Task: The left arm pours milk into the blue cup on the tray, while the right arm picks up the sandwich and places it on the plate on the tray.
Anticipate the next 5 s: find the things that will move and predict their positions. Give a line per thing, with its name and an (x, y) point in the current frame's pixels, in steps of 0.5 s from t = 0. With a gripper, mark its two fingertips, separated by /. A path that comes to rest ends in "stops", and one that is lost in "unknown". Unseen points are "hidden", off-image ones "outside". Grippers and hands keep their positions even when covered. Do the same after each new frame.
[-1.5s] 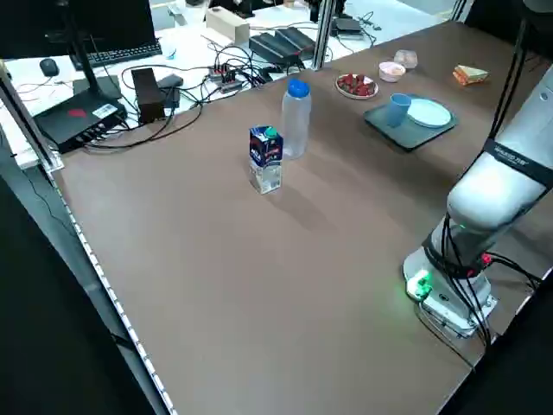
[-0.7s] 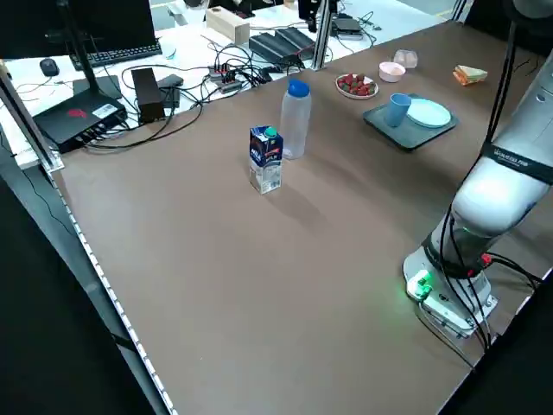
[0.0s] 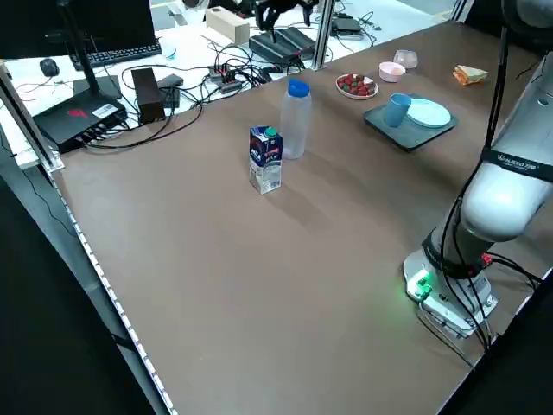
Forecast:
left gripper: (272, 39)/(308, 25) (257, 52)/(291, 46) (241, 65)/(273, 67) (232, 80)/(263, 89) (237, 99)/(267, 110) (241, 118)/(270, 132) (245, 132)/(274, 148) (248, 139)/(278, 155) (252, 145)/(281, 160) (255, 148)/(283, 163) (257, 150)/(282, 163)
right gripper: outside outside outside outside outside outside (457, 70)/(474, 78) (447, 63)/(463, 70) (434, 70)/(451, 78) (420, 98)/(436, 106) (419, 99)/(438, 108)

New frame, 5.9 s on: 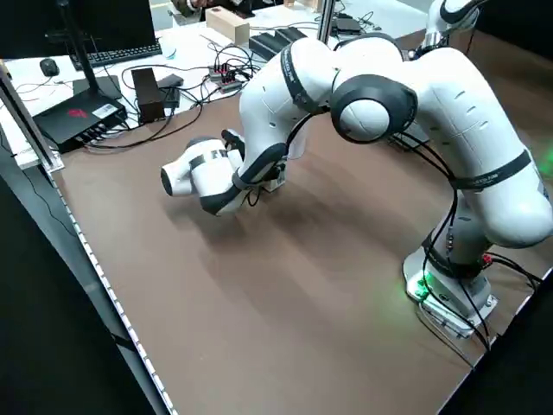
blue and white milk carton: (270, 158) (268, 129) (282, 95) (321, 56) (359, 45) (383, 59) (390, 72) (391, 78) stops
left gripper: (261, 152)/(281, 163) (259, 121)/(280, 133) (274, 87)/(295, 98) (314, 47)/(334, 59) (352, 35)/(371, 48) (377, 51)/(394, 64) (385, 64)/(402, 78) (385, 71)/(401, 87) (385, 77)/(400, 94) (385, 78)/(400, 96) (383, 74)/(399, 91)
right gripper: (416, 101)/(440, 112) (430, 66)/(454, 76) (439, 45)/(462, 54) outside outside outside outside outside outside outside outside

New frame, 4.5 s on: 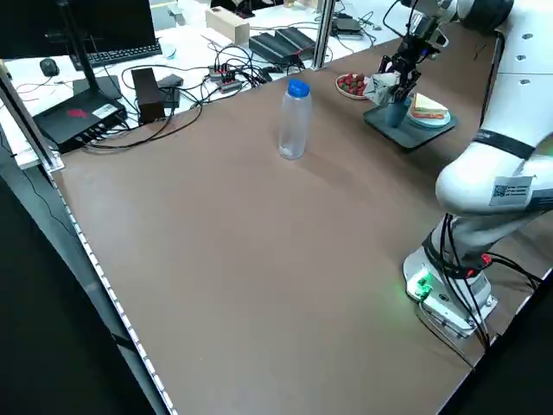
blue and white milk carton: (391, 85) (389, 81) (387, 77) (358, 66) (325, 55) (298, 76) (281, 128) (278, 144) (274, 161) stops
left gripper: (385, 78)/(400, 96) (383, 73)/(399, 91) (381, 69)/(398, 86) (350, 59)/(367, 75) (314, 48)/(332, 63) (287, 69)/(306, 83) (271, 121)/(291, 134) (267, 137)/(288, 149) (264, 153)/(285, 165) (251, 127)/(277, 138) (238, 101)/(268, 111)

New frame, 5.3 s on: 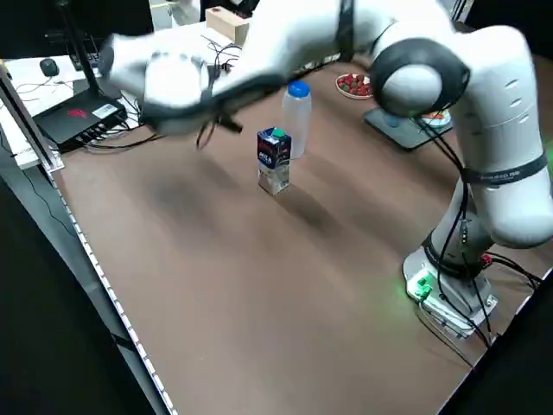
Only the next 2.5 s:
left gripper: (230, 83)/(263, 93) (256, 58)/(288, 62) (286, 39)/(322, 37) (304, 29)/(339, 24) (318, 22)/(350, 15) (332, 15)/(360, 7)

